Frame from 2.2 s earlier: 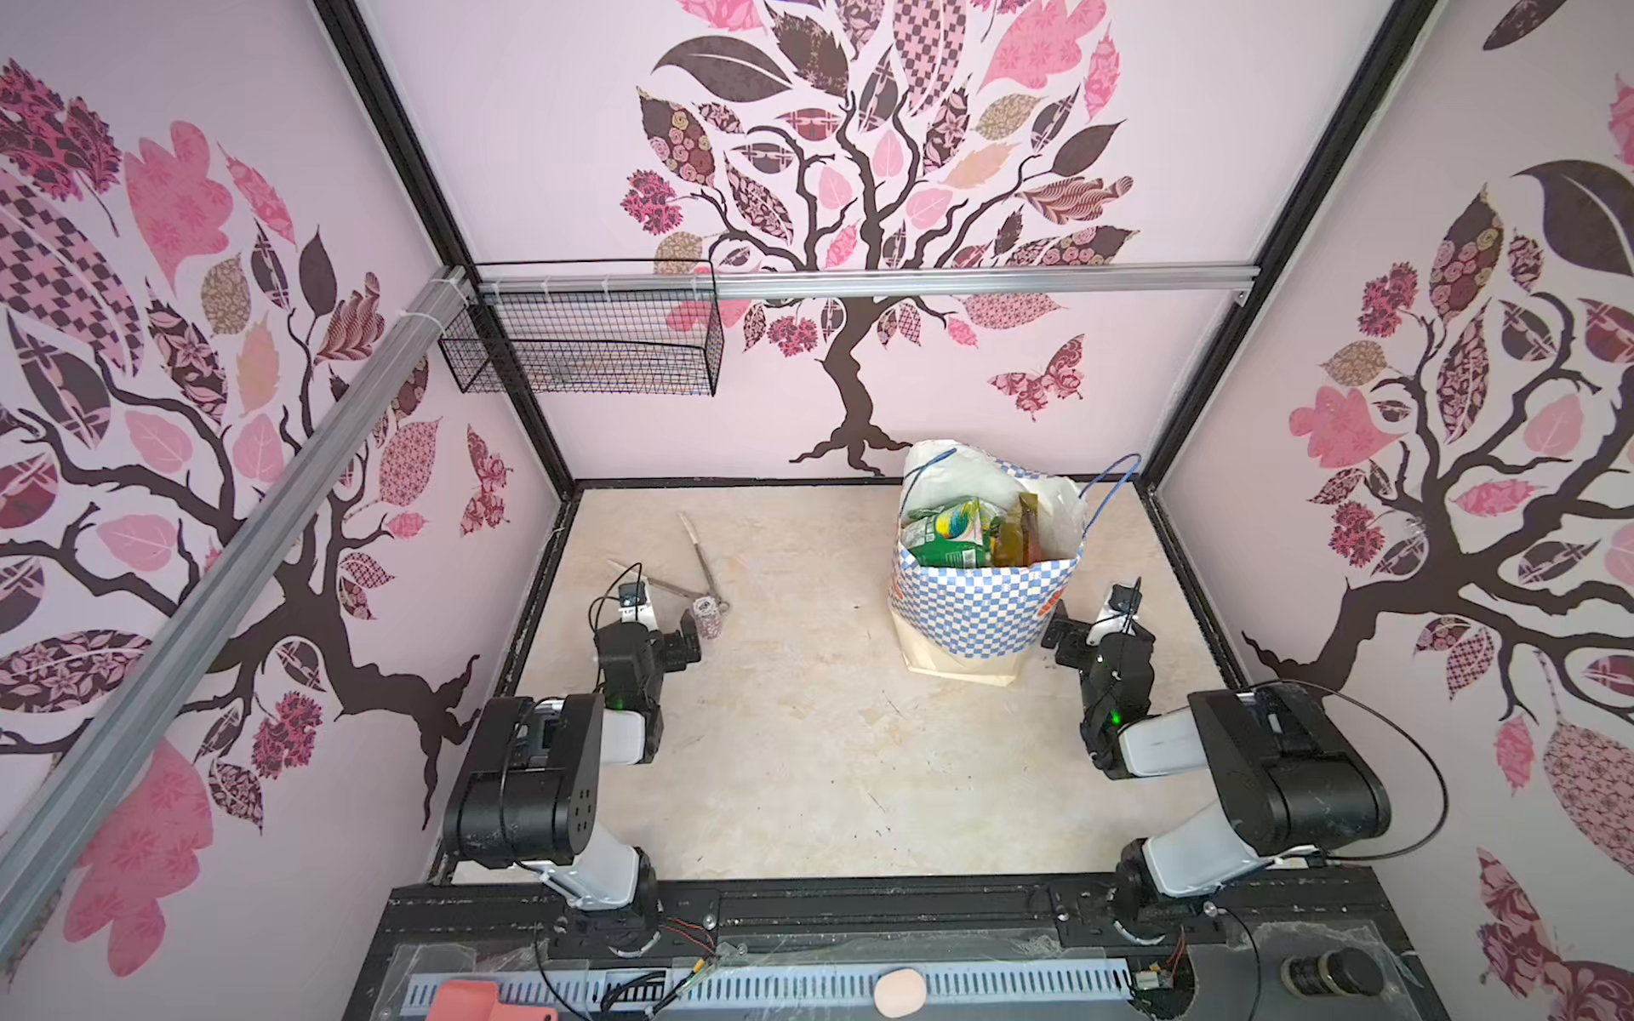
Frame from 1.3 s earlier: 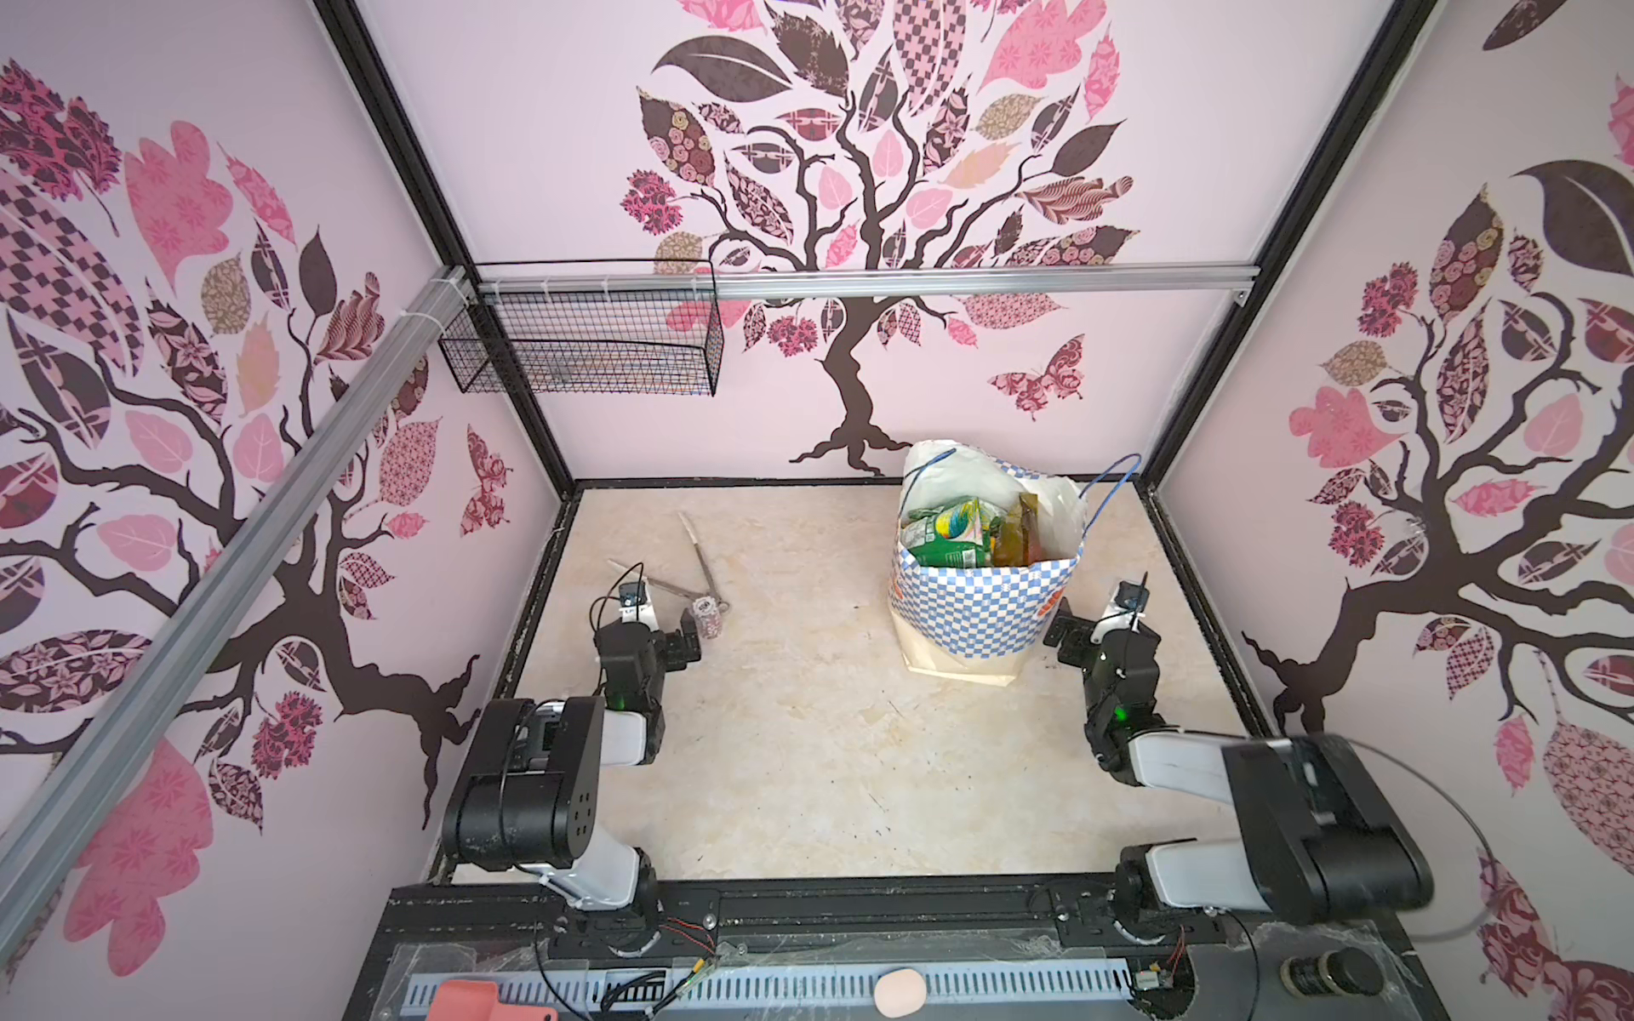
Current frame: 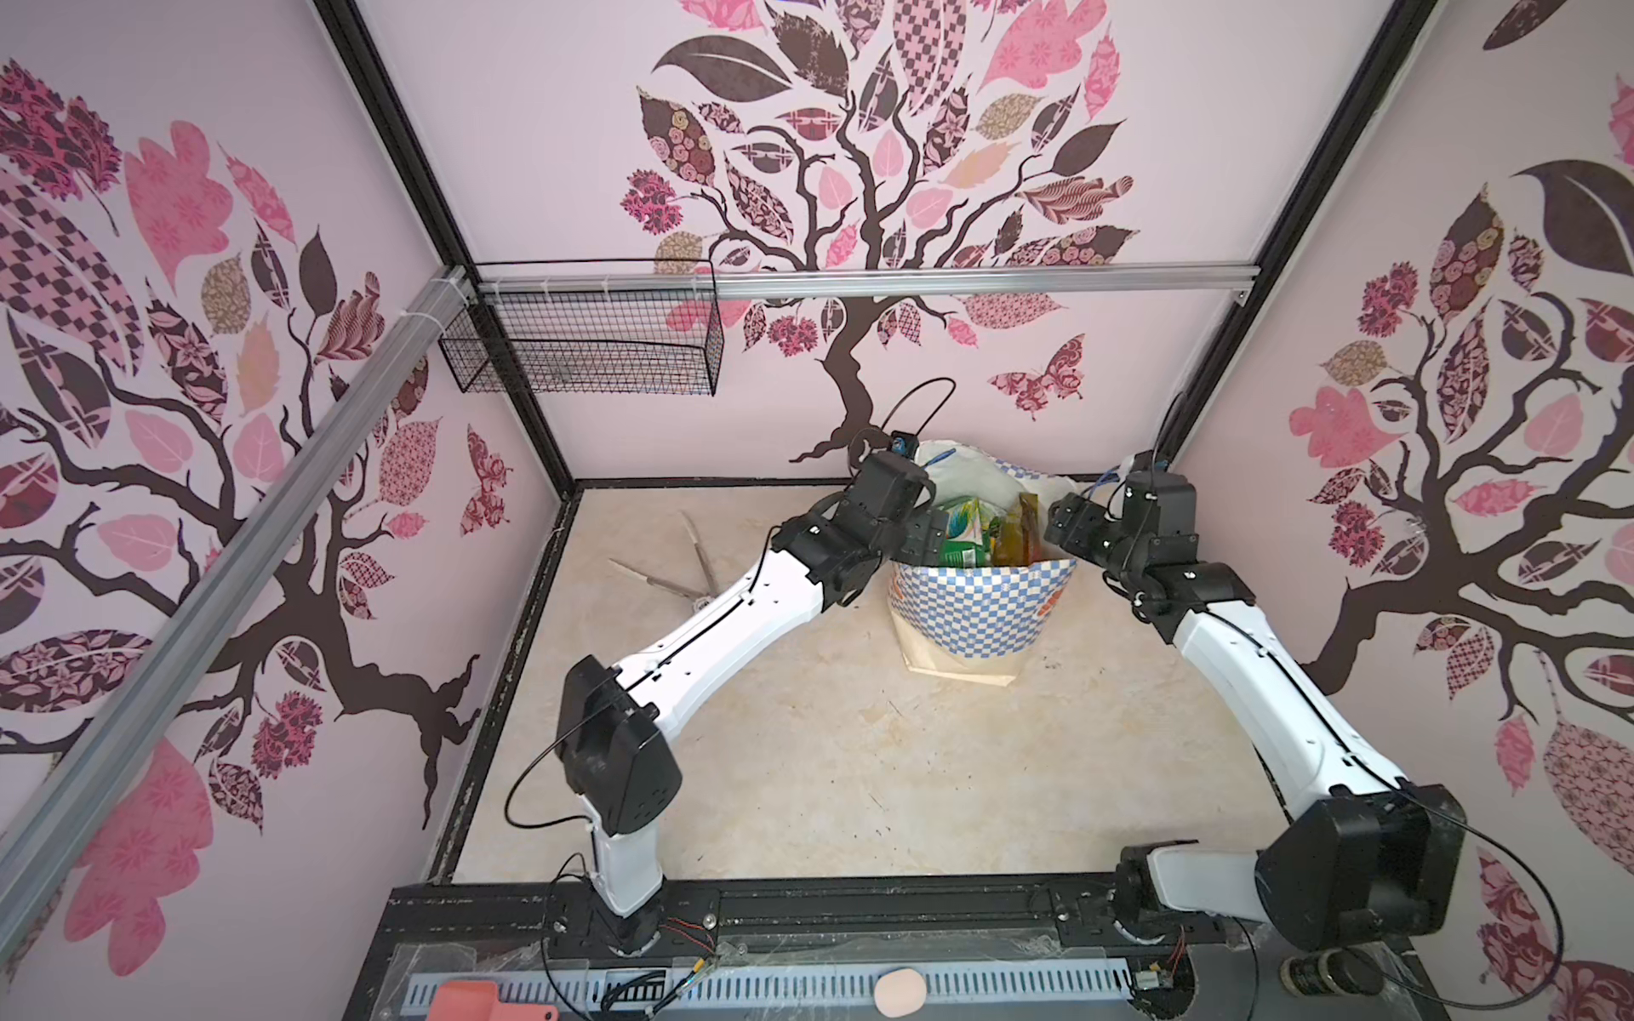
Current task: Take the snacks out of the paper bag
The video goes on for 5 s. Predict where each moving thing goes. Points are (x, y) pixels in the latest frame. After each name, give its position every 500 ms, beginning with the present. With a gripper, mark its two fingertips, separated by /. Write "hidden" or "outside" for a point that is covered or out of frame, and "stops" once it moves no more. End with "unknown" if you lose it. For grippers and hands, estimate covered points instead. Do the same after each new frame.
blue checkered paper bag: (980, 567) (975, 567) (921, 593) (872, 623) (860, 633) stops
green candy packet with white label: (947, 536) (945, 537) (897, 563) (844, 596) (827, 610) (827, 610) (826, 612) (824, 615) (822, 613) (834, 586) (856, 540)
large gold snack pouch: (1016, 544) (1013, 545) (962, 572) (911, 602) (899, 610) stops
robot's left gripper: (872, 506)/(933, 521) (891, 511)/(899, 513) (846, 545)/(849, 546) (777, 590)/(783, 591) (736, 562)/(792, 575) (776, 593)/(823, 668) (737, 595)/(793, 664) (733, 590)/(791, 657) (738, 589)/(795, 654) (742, 589)/(798, 655) (758, 592)/(810, 659)
robot's right gripper: (1051, 507)/(1101, 529) (1045, 528)/(1069, 536) (998, 545)/(1005, 547) (935, 585)/(953, 589) (962, 519)/(1007, 524) (874, 507)/(925, 493) (820, 583)/(869, 563) (814, 602)/(853, 586) (824, 590)/(831, 588) (836, 551)/(839, 551) (857, 515)/(860, 514)

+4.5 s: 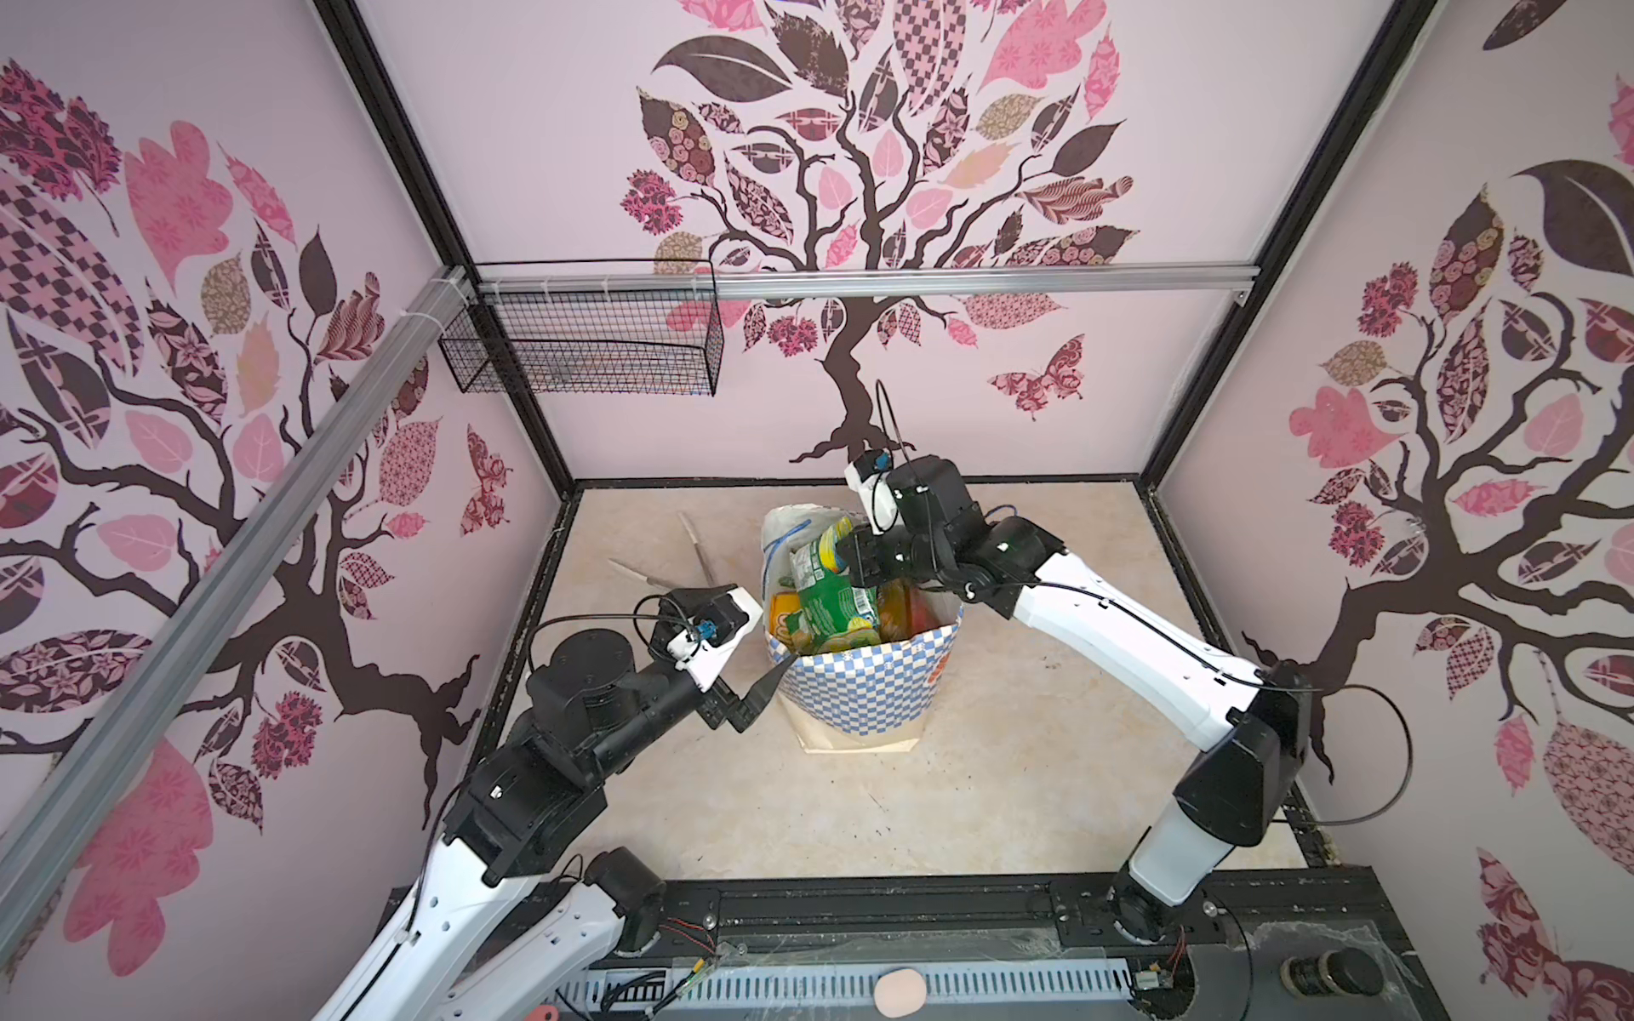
green candy packet with white label: (835, 585) (858, 537) (974, 464) (1080, 459) (1047, 540) (994, 607) (985, 677) stops
robot's left gripper: (742, 589)/(798, 655) (760, 593)/(812, 660) (801, 620)/(838, 697) (819, 635)/(850, 716) (818, 632)/(850, 713) (818, 632)/(850, 712) (820, 631)/(853, 710) (816, 626)/(851, 703) (809, 621)/(847, 695) (793, 612)/(837, 683) (786, 606)/(835, 678)
robot's right gripper: (838, 547)/(840, 547) (859, 512)/(861, 511) (967, 408)/(970, 408) (1120, 427)/(1122, 429) (1053, 518)/(1055, 519) (995, 573)/(997, 575) (1014, 662)/(1022, 668) (1026, 608)/(1068, 634) (1040, 505)/(1079, 531) (923, 495)/(969, 493) (864, 569)/(924, 546)

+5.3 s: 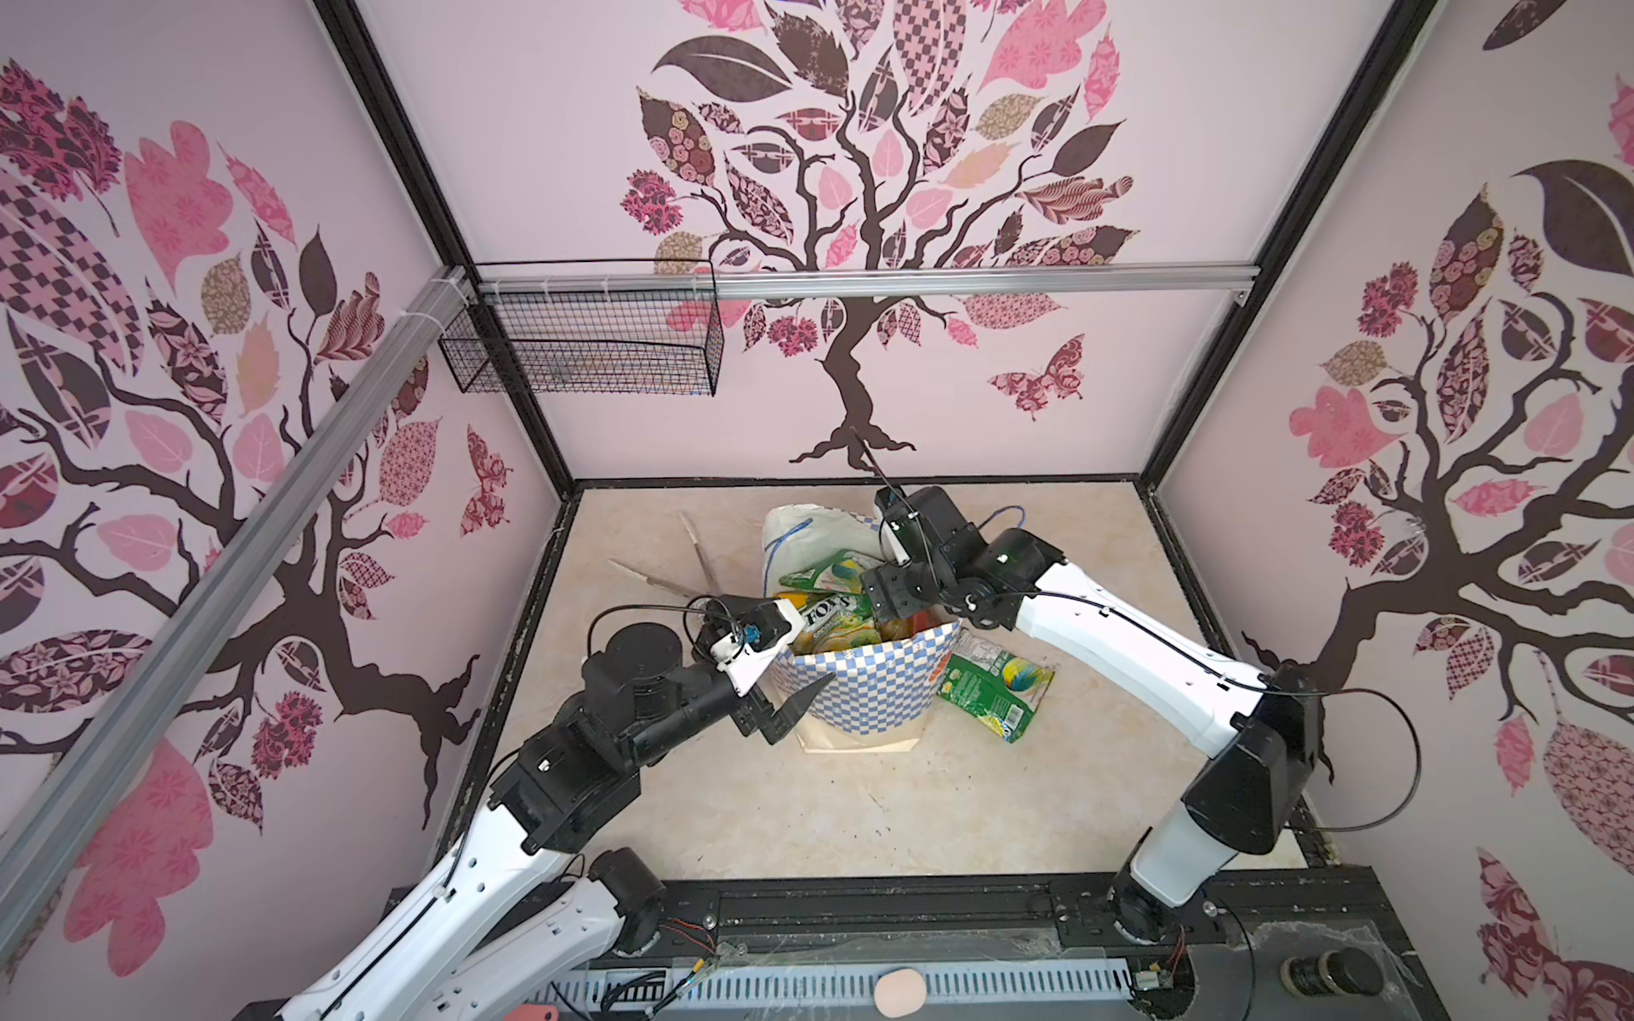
large gold snack pouch: (899, 610) (899, 615) (899, 617) (896, 615) (896, 606) (891, 587) (914, 523) (911, 521) (1036, 500) (1067, 564) (1075, 592)
robot's left gripper: (783, 604)/(833, 675) (781, 602)/(832, 673) (781, 602)/(832, 673) (780, 602)/(831, 673) (780, 602)/(831, 673) (780, 602)/(831, 673) (783, 605)/(833, 676) (780, 606)/(831, 679) (817, 622)/(858, 700) (828, 631)/(863, 713) (833, 634)/(867, 717)
robot's right gripper: (871, 588)/(930, 560) (865, 610)/(918, 580) (880, 599)/(888, 595) (883, 587)/(888, 585) (882, 567)/(886, 566) (885, 531)/(890, 529) (933, 451)/(938, 450) (927, 446)/(932, 445) (1057, 412)/(1062, 412) (1155, 494)/(1161, 495) (1109, 536)/(1114, 538)

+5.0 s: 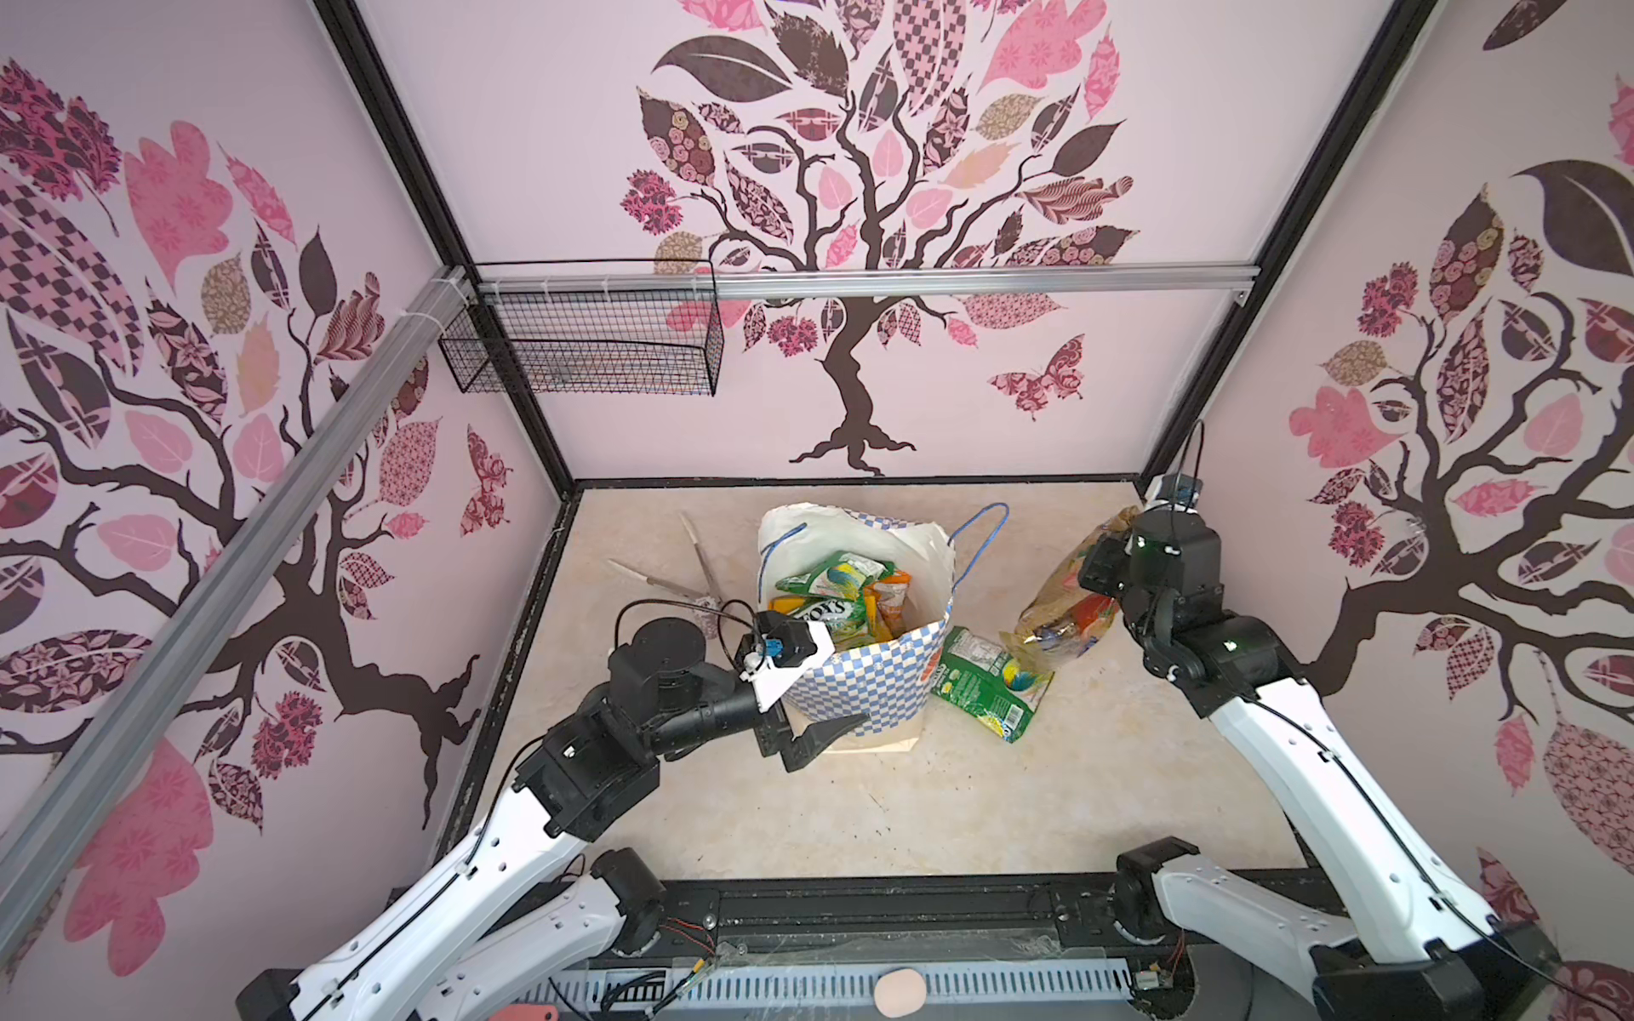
large gold snack pouch: (1075, 592) (1079, 609) (1056, 610) (1019, 602) stops
robot's left gripper: (833, 634)/(867, 717) (824, 626)/(862, 707) (817, 622)/(858, 700) (800, 610)/(847, 685) (780, 564)/(840, 621) (828, 480)/(886, 502) (851, 568)/(903, 588) (835, 625)/(886, 648) (838, 650)/(866, 662) (849, 650)/(852, 651) (859, 604)/(863, 606)
robot's right gripper: (1109, 536)/(1114, 538) (1141, 551)/(1146, 553) (1061, 526)/(1072, 531) (1027, 499)/(1071, 520) (1037, 503)/(1084, 504) (950, 603)/(983, 582) (958, 618)/(993, 598) (955, 621)/(990, 603) (950, 620)/(987, 605) (947, 614)/(988, 602) (947, 602)/(990, 593)

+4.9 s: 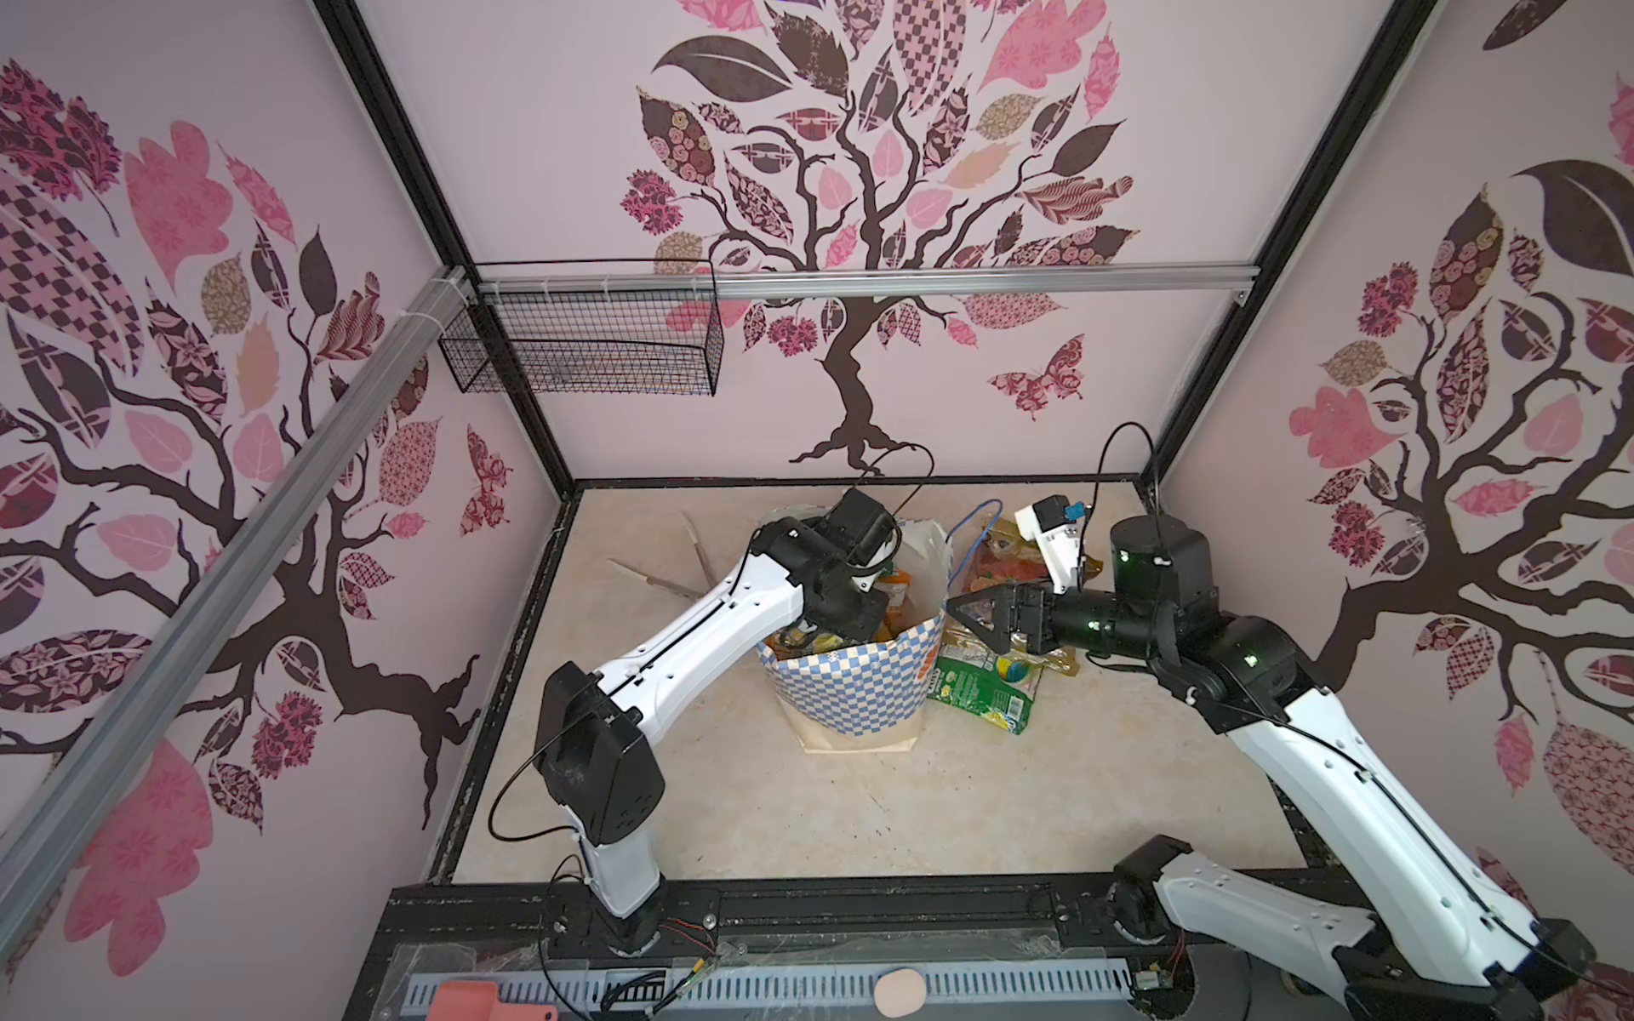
green Fox's candy packet: (827, 630) (834, 618) (842, 576) (745, 577) (683, 644) (701, 703) stops
robot's left gripper: (854, 619)/(857, 621) (866, 585)/(870, 586) (877, 565)/(880, 567) (771, 533)/(775, 534) (670, 615)/(674, 614) (706, 679)/(709, 677) (721, 682)/(736, 673) (693, 640)/(725, 624) (716, 521)/(754, 513) (862, 529)/(906, 545) (854, 588)/(894, 606)
robot's right gripper: (947, 606)/(989, 597) (947, 598)/(990, 590) (952, 586)/(995, 577) (961, 579)/(1008, 568) (958, 587)/(1006, 576) (957, 595)/(1005, 584) (956, 604)/(1003, 592) (955, 606)/(1002, 594) (943, 612)/(985, 599) stops

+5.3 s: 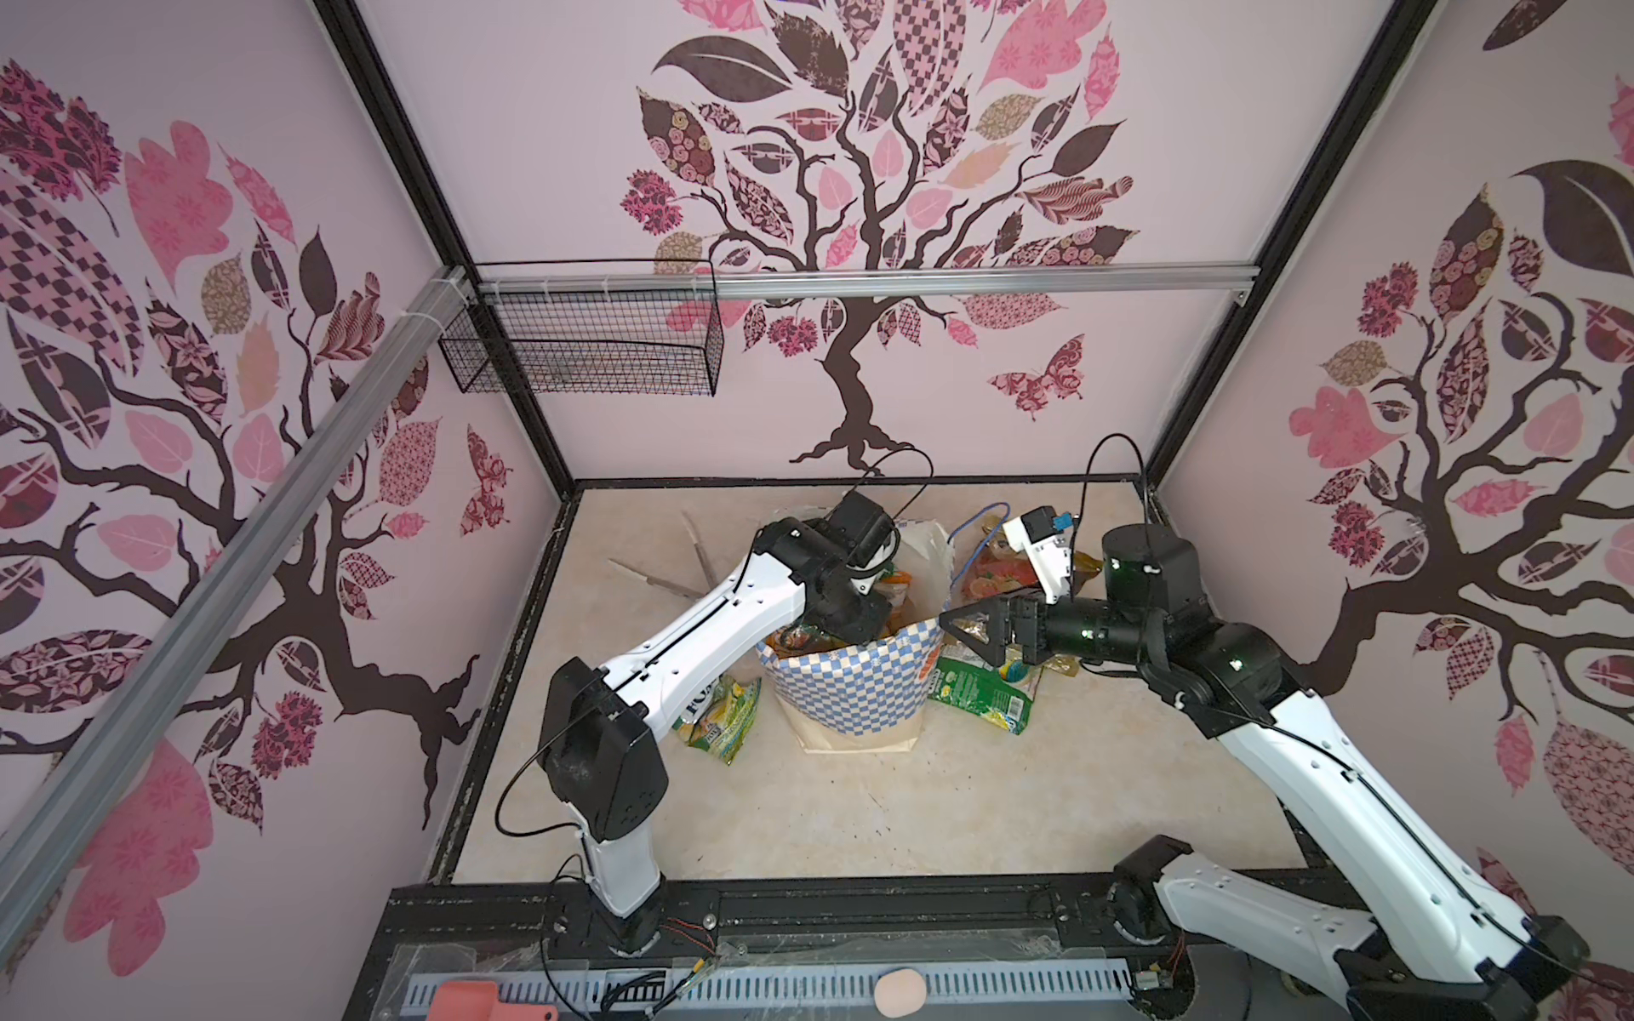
yellow snack pouch: (825, 630) (825, 635) (825, 638) (826, 636) (835, 624) (845, 608) (856, 593) (810, 541) (751, 480) (665, 580) (631, 651)
robot's left gripper: (836, 617)/(875, 634) (831, 654)/(871, 672) (838, 668)/(860, 677) (849, 666)/(851, 667) (846, 635)/(848, 636) (853, 589)/(855, 590) (867, 573)/(869, 574) (869, 512)/(871, 514) (742, 482)/(746, 483) (631, 559)/(634, 558) (612, 643)/(614, 641)
robot's right gripper: (940, 620)/(979, 606) (940, 620)/(979, 606) (940, 620)/(980, 607) (943, 617)/(983, 605) (946, 614)/(987, 604) (947, 612)/(989, 602) (948, 611)/(990, 601) (955, 595)/(998, 587) (956, 587)/(999, 580) (959, 582)/(1000, 574) (965, 597)/(1007, 583)

